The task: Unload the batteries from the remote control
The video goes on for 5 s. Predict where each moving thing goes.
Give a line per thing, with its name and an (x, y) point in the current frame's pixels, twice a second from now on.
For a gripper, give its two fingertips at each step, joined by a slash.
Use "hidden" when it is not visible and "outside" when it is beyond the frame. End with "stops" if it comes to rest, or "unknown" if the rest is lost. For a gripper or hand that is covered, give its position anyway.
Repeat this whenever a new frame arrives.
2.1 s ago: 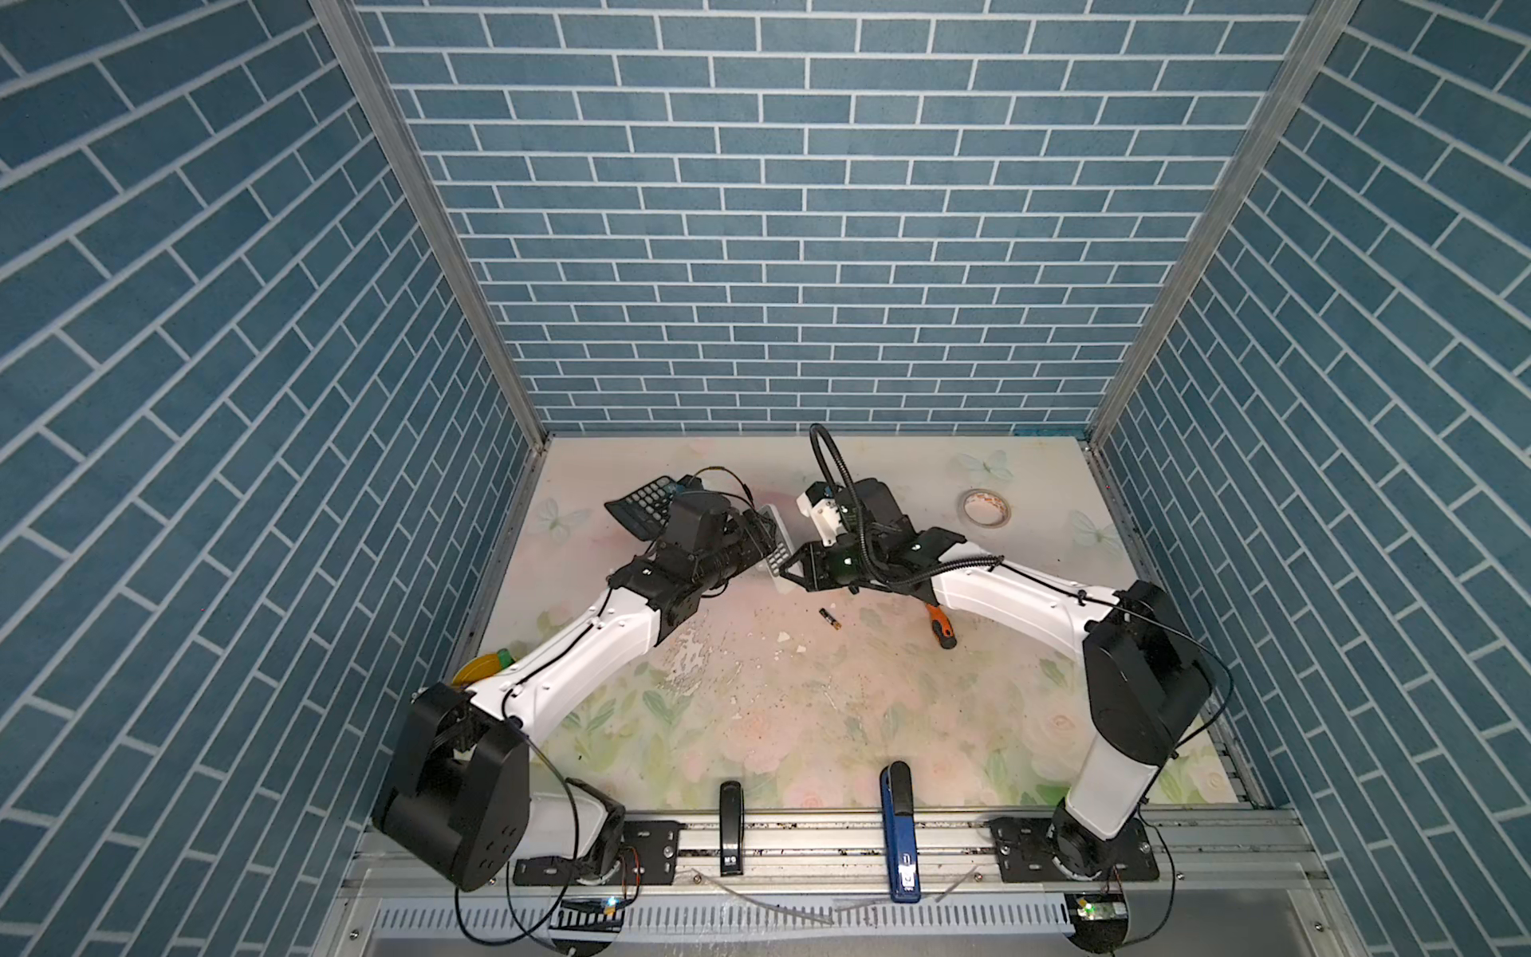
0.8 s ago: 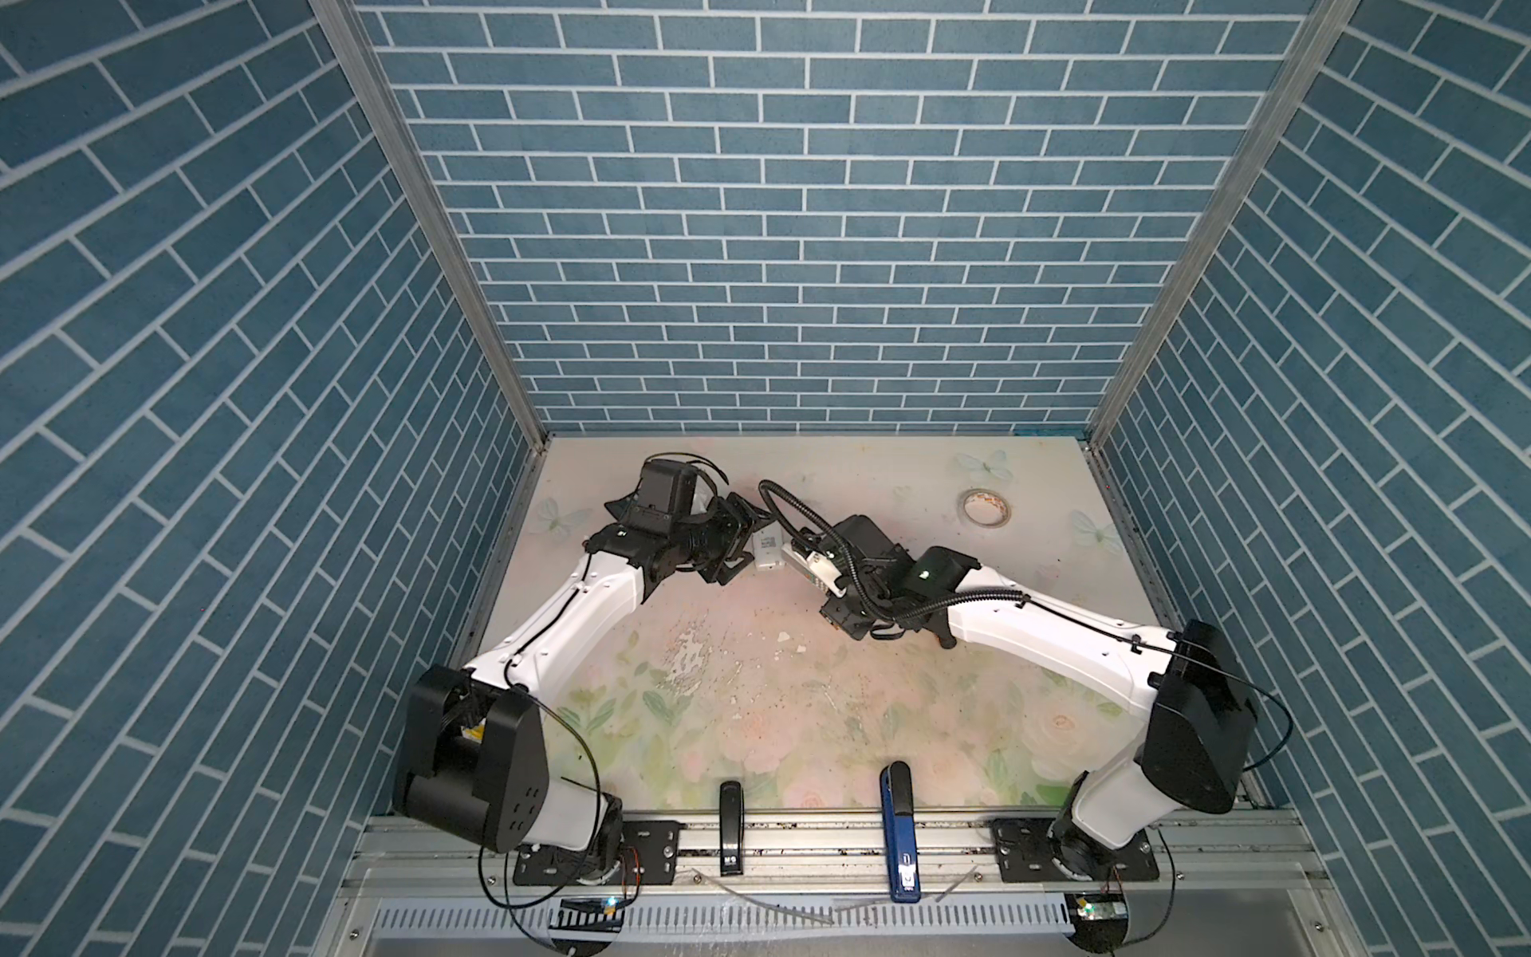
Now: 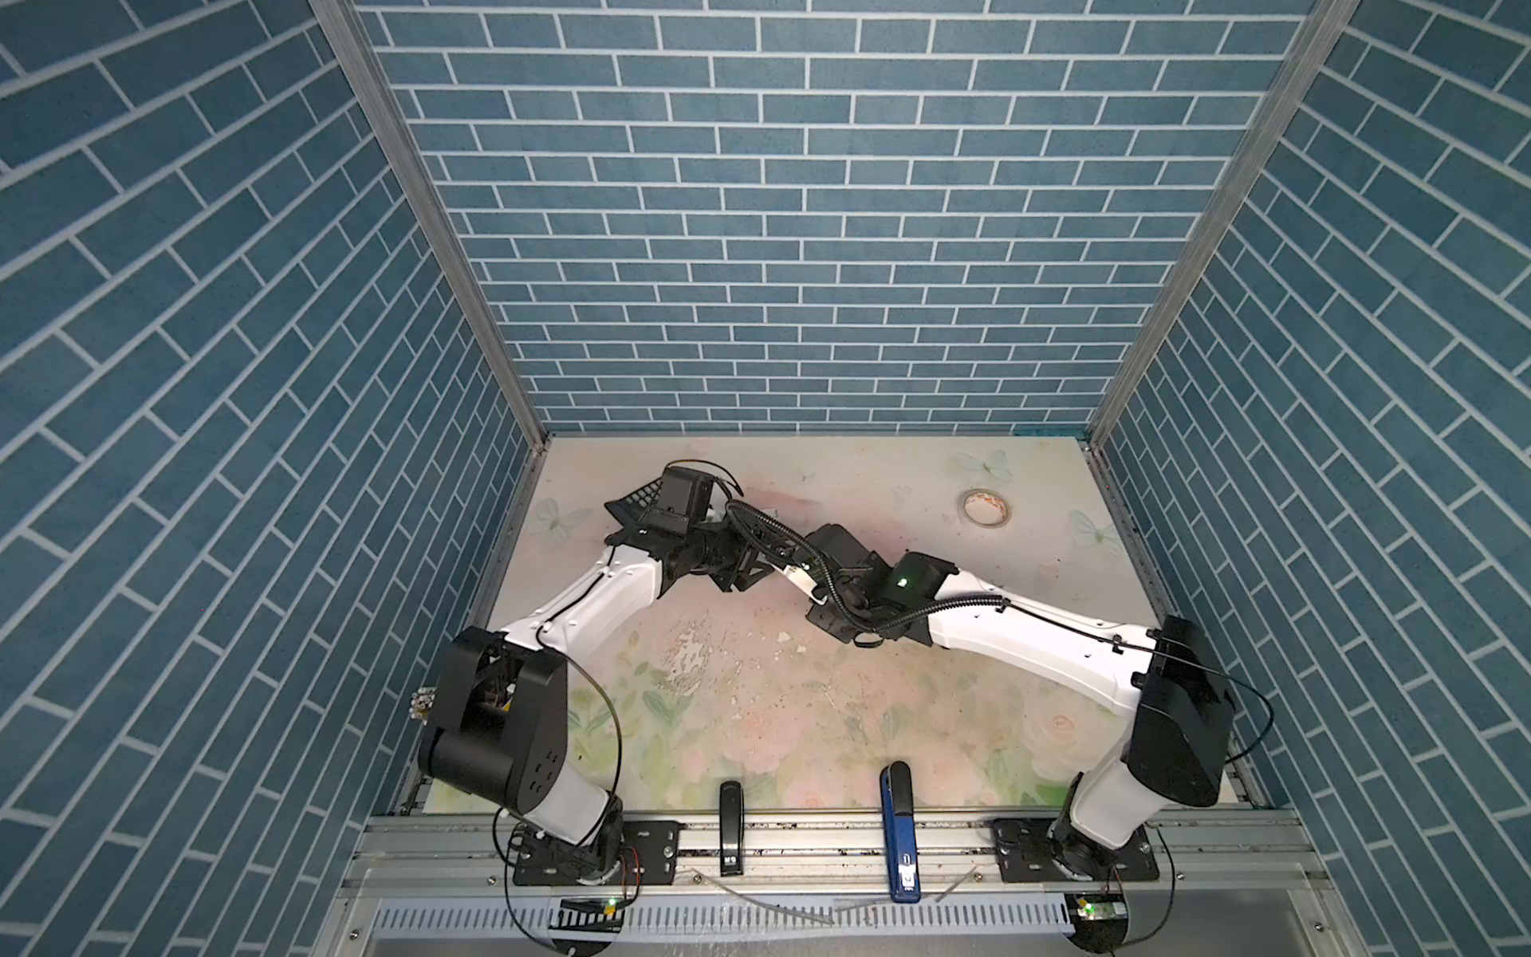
white remote control: (780, 565) (777, 568) (776, 571) (774, 573) (773, 566) (777, 551) (783, 533) (789, 514) (809, 493) stops
small white battery cover: hidden hidden hidden hidden hidden hidden hidden (816, 524) (838, 503) stops
robot's left gripper: (774, 565)/(787, 537) (779, 566)/(788, 548) (779, 568)/(784, 556) (781, 567)/(785, 556) (784, 554)/(787, 546) (783, 547)/(786, 539) (774, 526)/(776, 519) (763, 499)/(765, 493) (784, 474)/(786, 469) stops
robot's right gripper: (822, 594)/(826, 586) (818, 591)/(823, 583) (819, 591)/(823, 582) (822, 589)/(825, 581) (818, 587)/(826, 571) (809, 585)/(822, 559) (817, 574)/(836, 546) (840, 528)/(861, 521) (847, 504)/(864, 513) (843, 500)/(856, 509) (839, 498)/(851, 507)

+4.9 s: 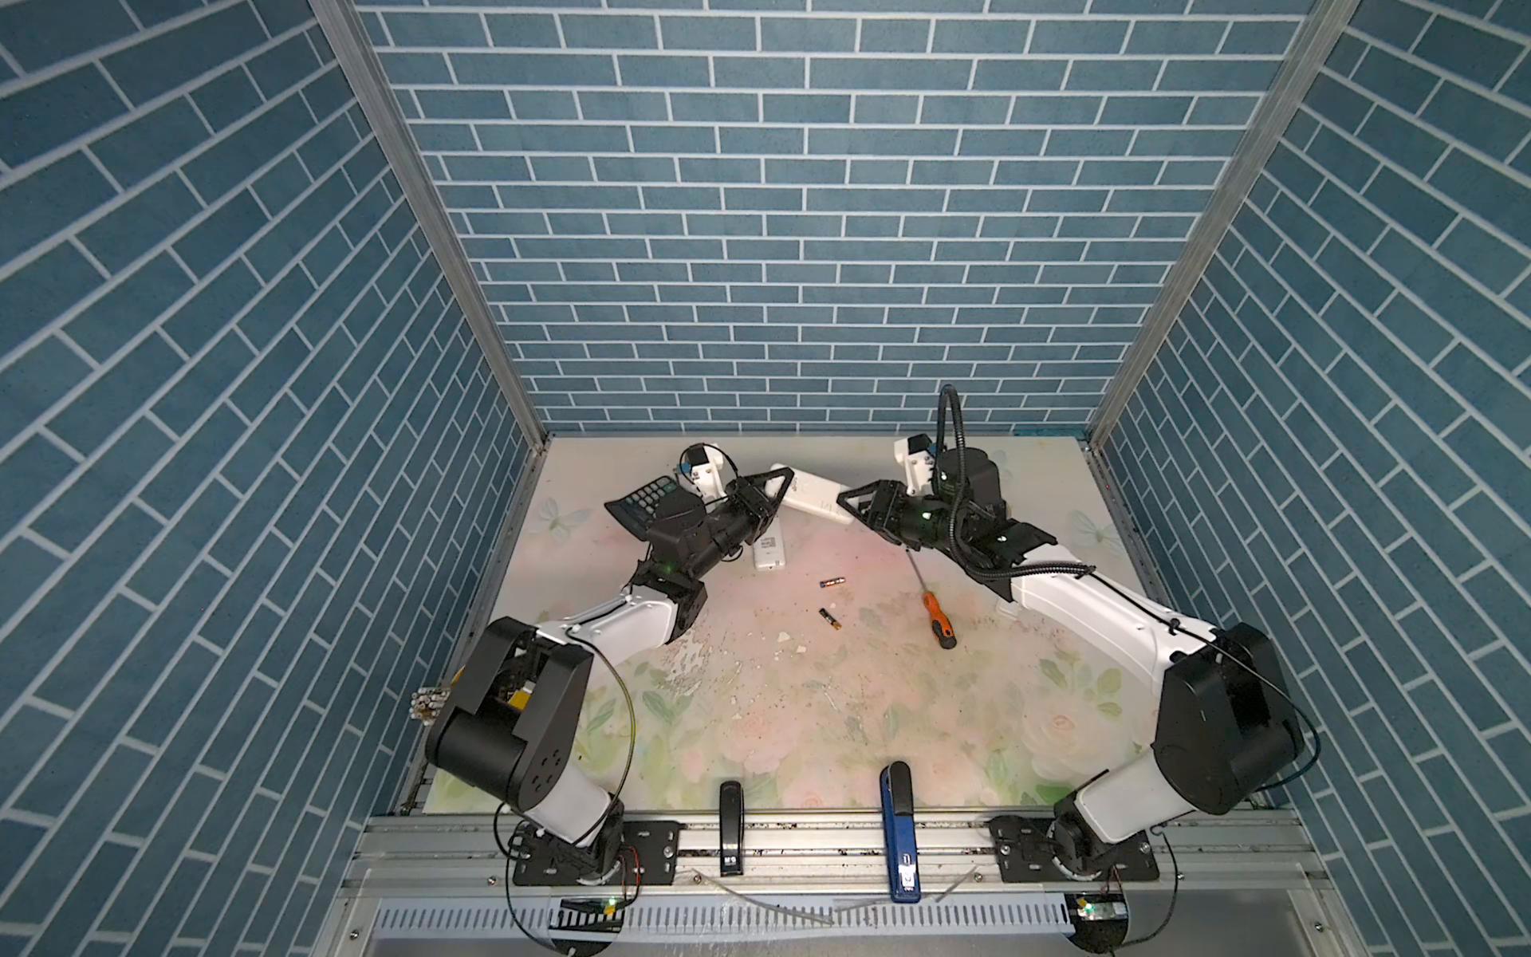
white remote control: (816, 493) (811, 490) (813, 495) (816, 498) (816, 503) (816, 507) (816, 507) (811, 503) (784, 534) (771, 574) (765, 592)
small white battery cover: (847, 505) (844, 500) (844, 507) (847, 512) (846, 517) (844, 522) (844, 522) (844, 522) (885, 508) (880, 545) (874, 550)
robot's left gripper: (789, 476)/(791, 472) (786, 475)/(788, 470) (787, 478)/(789, 474) (788, 481)/(791, 477) (790, 482)/(793, 478) (791, 486)/(795, 483) (791, 486)/(795, 482) (788, 484)/(792, 481) (762, 515)/(766, 511) (742, 559)/(747, 555) (739, 572)/(744, 568)
robot's right gripper: (840, 498)/(852, 507) (843, 496)/(849, 502) (844, 501)/(850, 507) (844, 505)/(851, 511) (846, 509)/(852, 515) (849, 507)/(852, 510) (846, 510)/(851, 513) (847, 510)/(848, 512) (888, 491)/(890, 492) (879, 536)/(881, 537) (867, 541)/(875, 544)

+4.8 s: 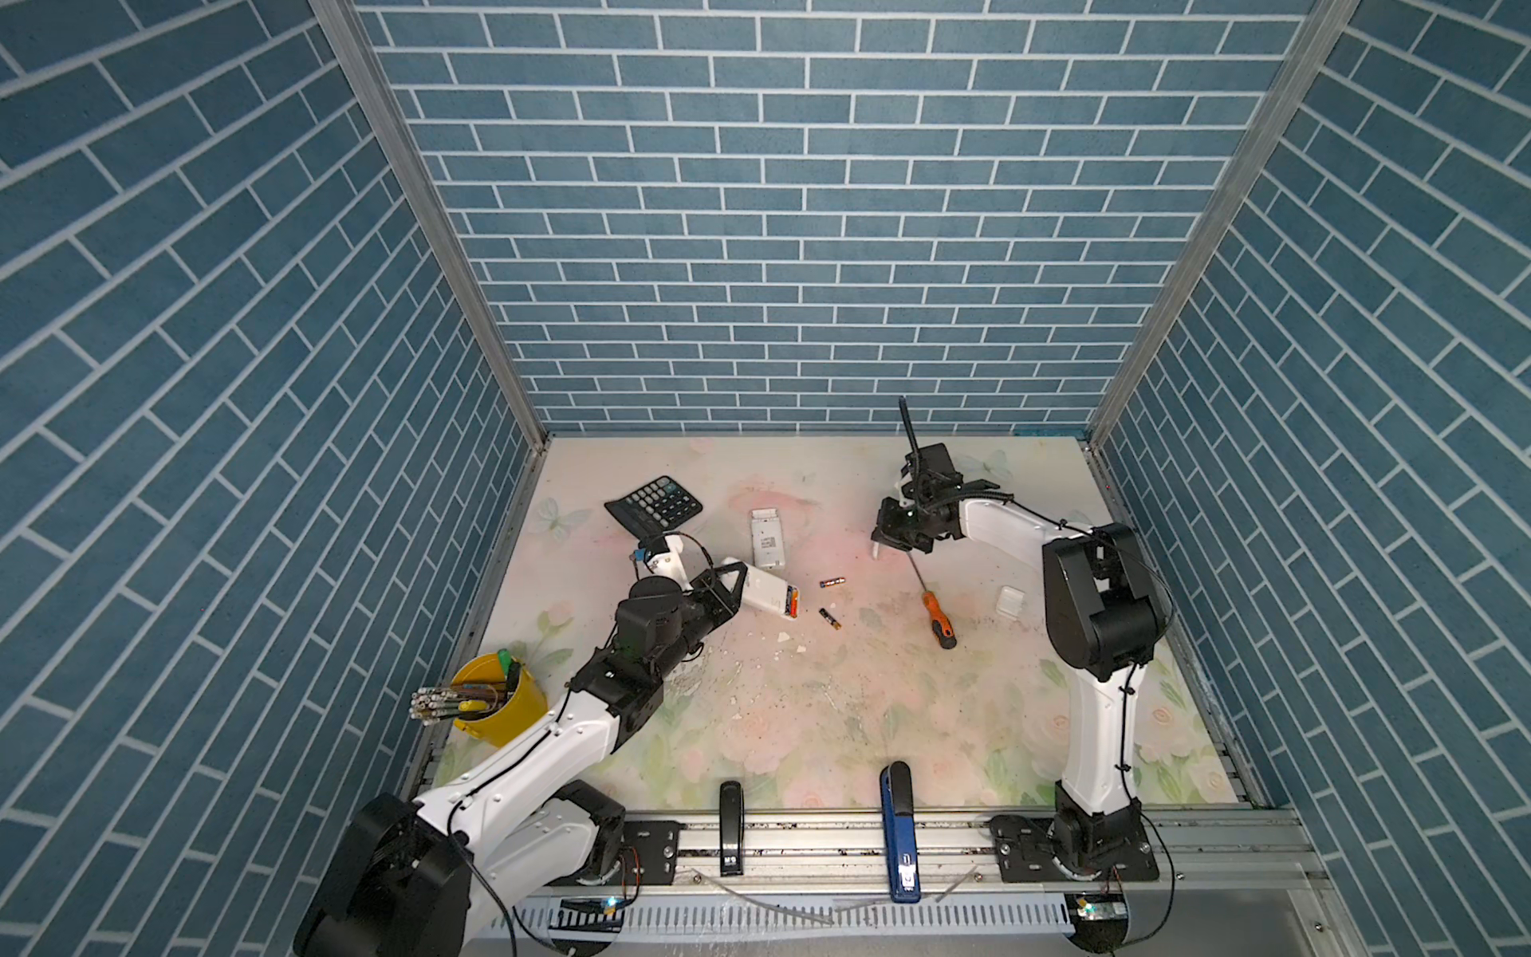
white remote control: (765, 591) (765, 593) (777, 584) (789, 575) (795, 578) (798, 604) (803, 657) (806, 662) (806, 668) stops
robot's left gripper: (739, 571)/(744, 567) (739, 575)/(744, 571) (751, 575)/(756, 570) (774, 562)/(778, 558) (763, 538)/(767, 534) (775, 585)/(780, 581) (784, 636)/(790, 632) (783, 640)/(790, 636) (770, 658)/(788, 648) (764, 677)/(785, 667) (763, 683)/(787, 670)
robot's right gripper: (872, 537)/(874, 538) (862, 538)/(876, 543) (830, 548)/(856, 530) (819, 592)/(842, 565) (824, 571)/(851, 567) (866, 528)/(898, 521) (884, 537)/(917, 532) (885, 541)/(918, 537) (885, 547)/(918, 544) stops

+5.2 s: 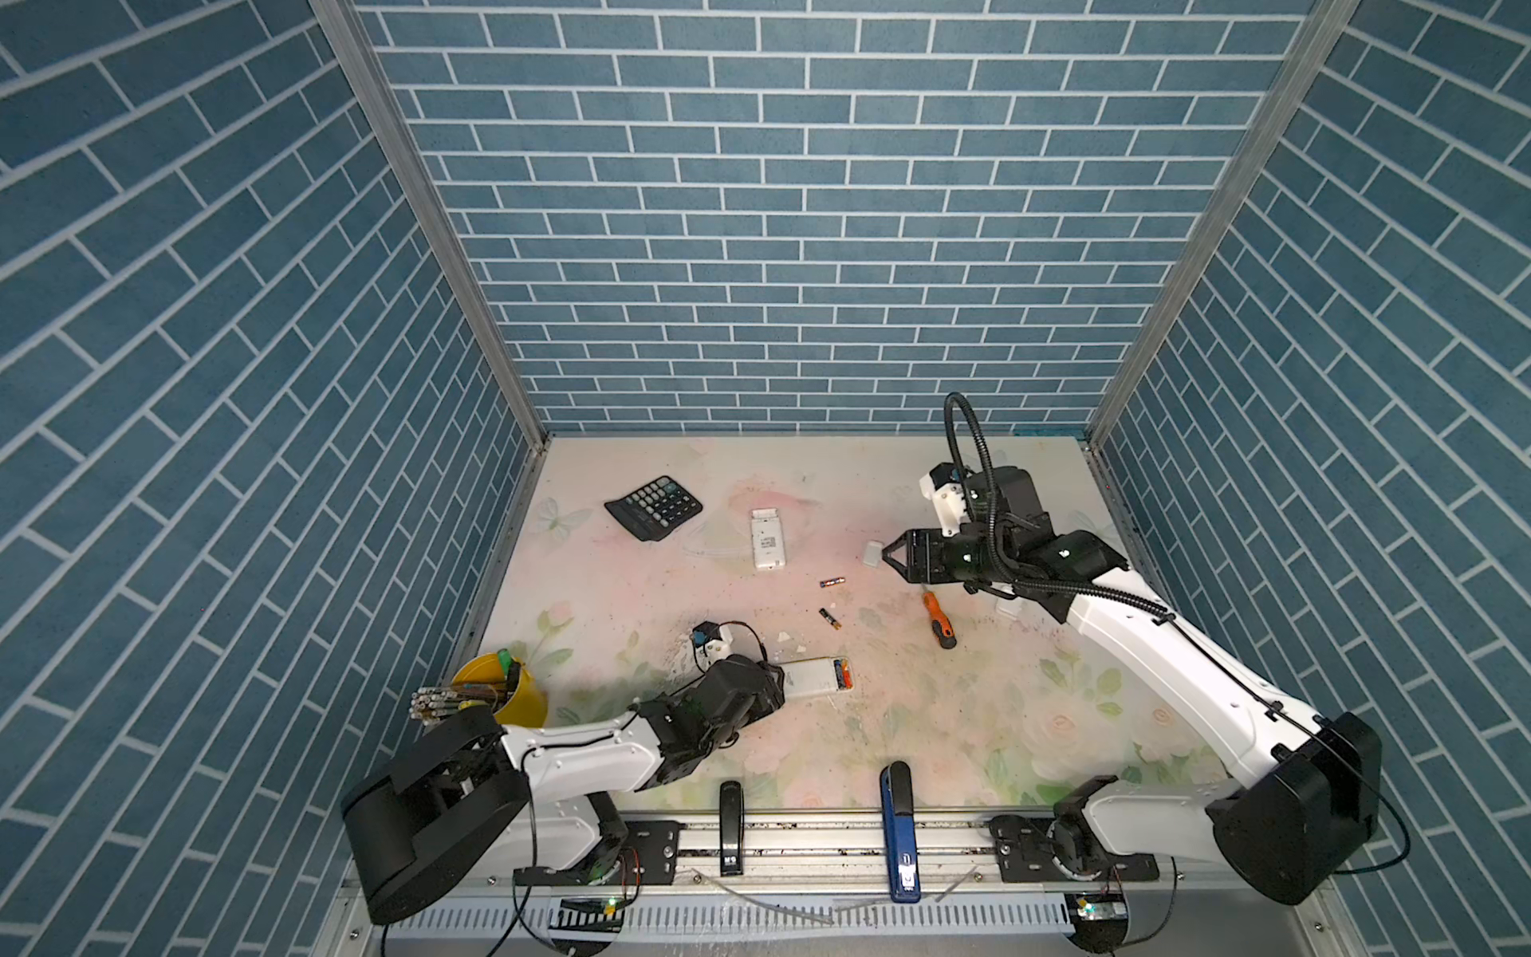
orange-handled screwdriver: (933, 605) (933, 605) (933, 605) (933, 605) (933, 605) (933, 605) (933, 603) (914, 562) (892, 577) (890, 574) (889, 562)
robot's left gripper: (754, 687)/(781, 674) (744, 661)/(777, 651) (779, 633)/(805, 635) (787, 652)/(811, 654) (780, 669)/(804, 669) (792, 627)/(821, 627) (788, 598)/(817, 595) (838, 580)/(862, 573) (890, 557)/(908, 550) (881, 556)/(902, 549) (861, 570)/(884, 562)
robot's right gripper: (886, 553)/(918, 552) (907, 573)/(942, 572) (936, 584)/(961, 584) (939, 600)/(968, 601) (936, 602)/(970, 604) (928, 624)/(964, 626) (931, 635)/(946, 635) (917, 606)/(932, 606) (899, 614)/(913, 612) (900, 610)/(914, 608) (899, 602)/(913, 599)

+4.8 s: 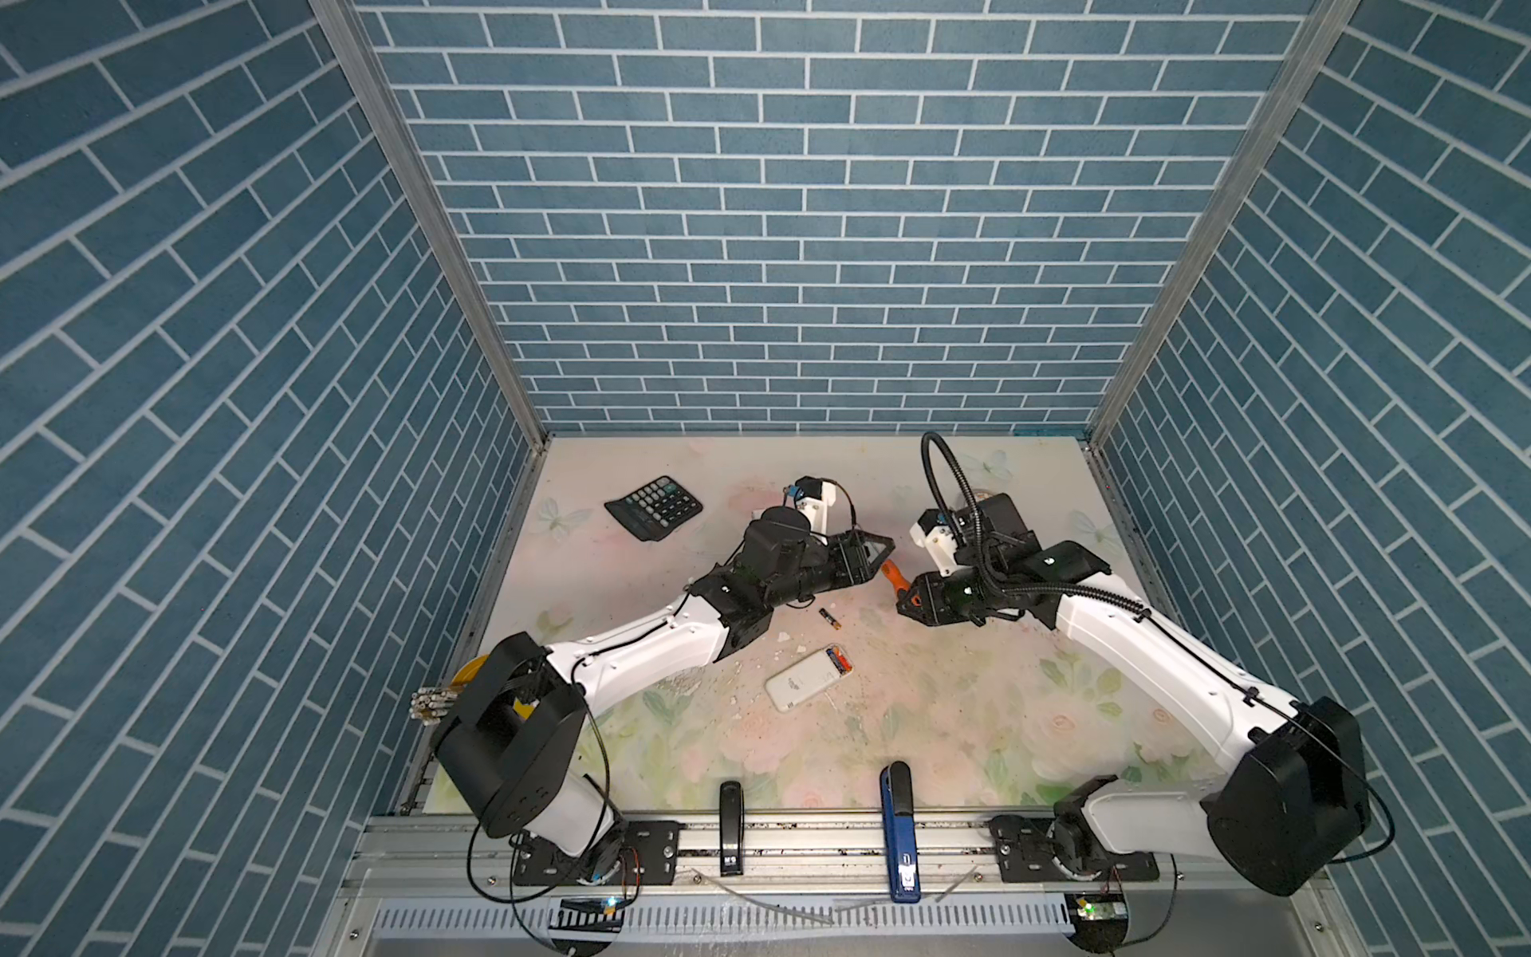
orange-handled screwdriver: (888, 569) (890, 550) (890, 549) (890, 548) (886, 531) (875, 489) (869, 462) (874, 465) (880, 472) (880, 476) (881, 486)
robot's left gripper: (870, 551)/(892, 545) (866, 564)/(888, 556) (880, 552)/(900, 544) (888, 545)/(902, 537) (891, 533)/(897, 529) (866, 464)/(869, 458) (869, 448)/(871, 442) (874, 454)/(877, 447) (886, 461)/(888, 455) (887, 464)/(889, 457) (891, 475)/(894, 468)
robot's right gripper: (900, 608)/(914, 606) (898, 592)/(912, 590) (896, 592)/(910, 590) (895, 590)/(909, 588) (894, 587)/(908, 584) (902, 540)/(923, 543) (882, 500)/(902, 505) (879, 489)/(894, 493) (881, 478)/(893, 481) (879, 483)/(887, 485) (884, 494)/(893, 496)

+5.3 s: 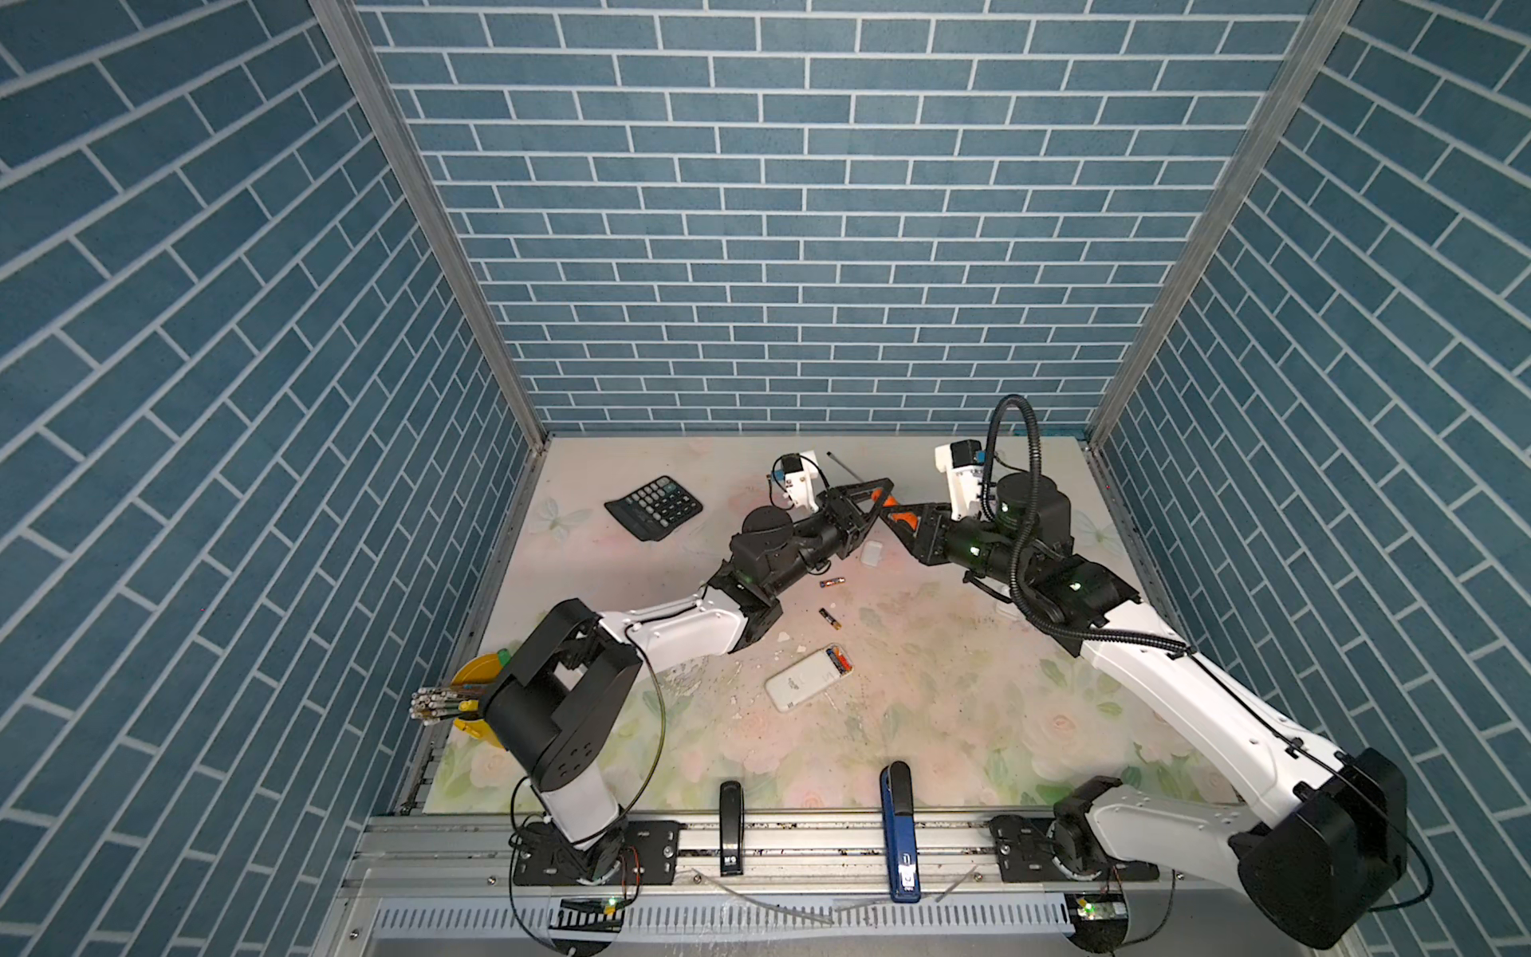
orange-handled screwdriver: (883, 498) (914, 540) (937, 594) (940, 639) (933, 637) (928, 635) (924, 636) (916, 638) (906, 642) (898, 644) (892, 646)
robot's left gripper: (885, 488)/(887, 482) (821, 524)/(829, 515) (787, 590)/(803, 583) (784, 643)/(814, 644) (782, 673)/(815, 680) (788, 689)/(821, 701) stops
robot's right gripper: (886, 510)/(896, 510) (926, 555)/(938, 555) (954, 612)/(968, 614) (944, 648)/(959, 652) (935, 641)/(949, 644) (933, 642)/(947, 646) (922, 640)/(937, 644) (920, 642)/(934, 645) (906, 656)/(920, 657) (892, 649)/(906, 651) (892, 652)/(906, 653)

